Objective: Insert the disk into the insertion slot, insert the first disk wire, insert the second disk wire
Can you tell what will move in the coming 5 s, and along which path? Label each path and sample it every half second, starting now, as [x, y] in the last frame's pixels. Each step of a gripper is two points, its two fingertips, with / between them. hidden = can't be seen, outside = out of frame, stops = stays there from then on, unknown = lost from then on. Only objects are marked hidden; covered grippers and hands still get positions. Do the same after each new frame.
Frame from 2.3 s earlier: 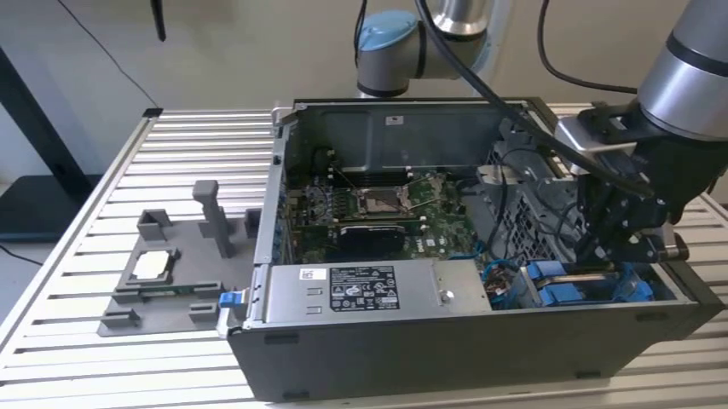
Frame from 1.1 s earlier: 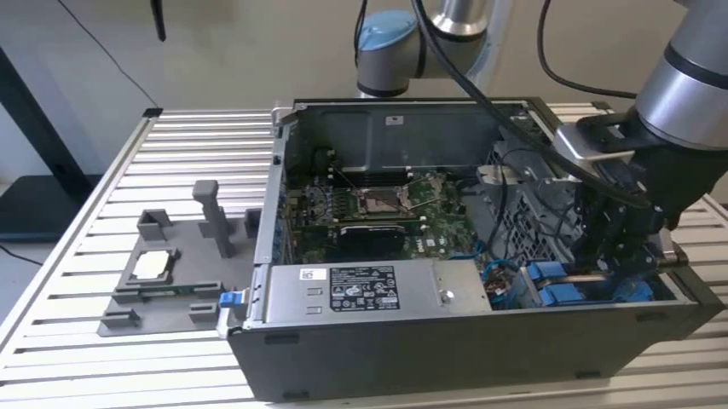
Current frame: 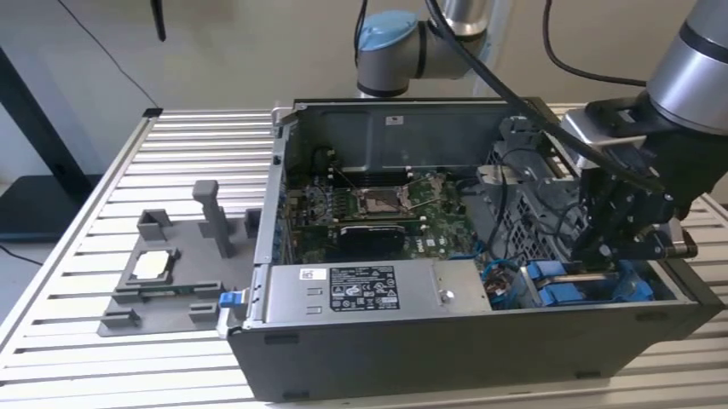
gripper: [585, 245]/[591, 256] [589, 236]/[596, 246] [592, 227]/[599, 237] [590, 219]/[597, 230] [582, 219]/[588, 230] [576, 221]/[583, 232] [577, 226]/[580, 230] [579, 231]/[582, 235] [582, 234]/[585, 239] [582, 238]/[584, 243] [579, 243]/[582, 247]

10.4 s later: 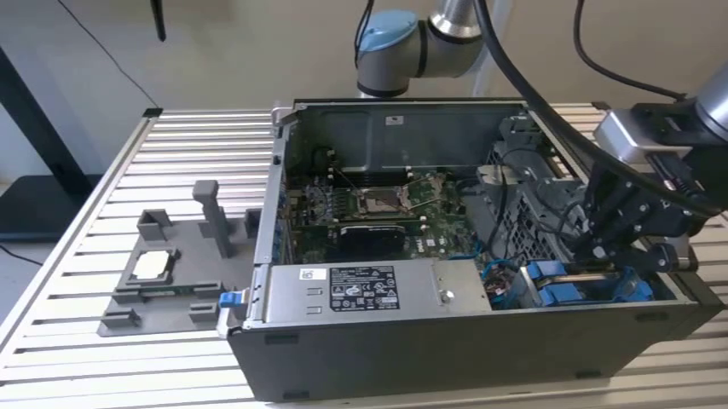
gripper: [579, 249]/[581, 254] [579, 249]/[582, 254] [579, 250]/[581, 255] [577, 252]/[579, 257] [576, 254]/[578, 259] [575, 252]/[580, 264] [577, 253]/[582, 264] [577, 252]/[583, 263] [581, 245]/[587, 256] [589, 234]/[594, 245] [595, 225]/[601, 236]

